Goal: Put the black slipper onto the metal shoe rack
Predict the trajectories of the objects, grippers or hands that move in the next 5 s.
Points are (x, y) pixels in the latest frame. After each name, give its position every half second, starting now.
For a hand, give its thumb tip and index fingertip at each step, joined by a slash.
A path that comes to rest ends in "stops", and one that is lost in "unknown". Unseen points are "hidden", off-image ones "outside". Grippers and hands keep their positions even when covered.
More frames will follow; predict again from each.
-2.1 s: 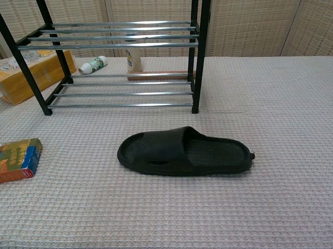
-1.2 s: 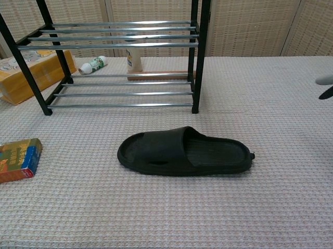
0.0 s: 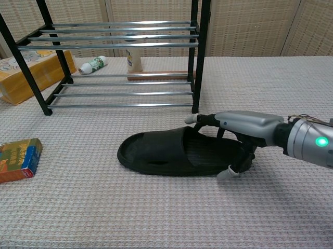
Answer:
black slipper: (184, 153) (169, 145) (139, 135) (116, 133) (111, 143) (111, 151) stops
left robot hand: outside outside outside outside outside outside outside (35, 150)/(74, 94) (87, 167)/(130, 114) (112, 170)/(155, 123) (127, 174)/(171, 133)
right robot hand: (217, 178)/(185, 122) (198, 168)/(173, 119) (163, 156)/(147, 109) (132, 151)/(124, 104) (128, 158)/(119, 104) (129, 164)/(116, 103) (189, 132)/(170, 63) (279, 96)/(258, 18) (329, 92)/(312, 7) (332, 93)/(319, 7) outside

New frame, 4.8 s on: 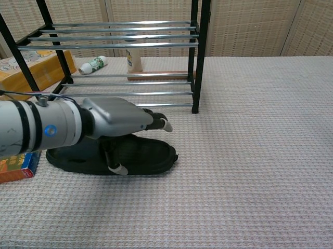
black slipper: (111, 153) (111, 153) (110, 157) (110, 158) (113, 155) (121, 143) (128, 120) (131, 104) (130, 96) (128, 85) (123, 79)
left robot hand: (126, 173)/(171, 130) (127, 177)/(169, 138) (119, 196)/(170, 155) (115, 186)/(166, 150) (117, 181)/(163, 152) (120, 173)/(169, 143) (118, 149)/(174, 127) (115, 131)/(172, 118) (115, 120)/(168, 113) (113, 107)/(165, 101) (107, 101)/(158, 95)

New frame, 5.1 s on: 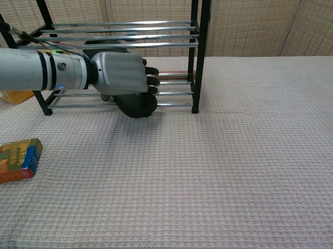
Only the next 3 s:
black slipper: (122, 79) (130, 91) (130, 91) (128, 91) (122, 89) stops
left robot hand: (106, 100)/(157, 94) (109, 105)/(164, 97) (113, 115)/(167, 106) (111, 115)/(160, 107) (101, 113)/(146, 105) (101, 117)/(148, 103) (76, 132)/(121, 99)

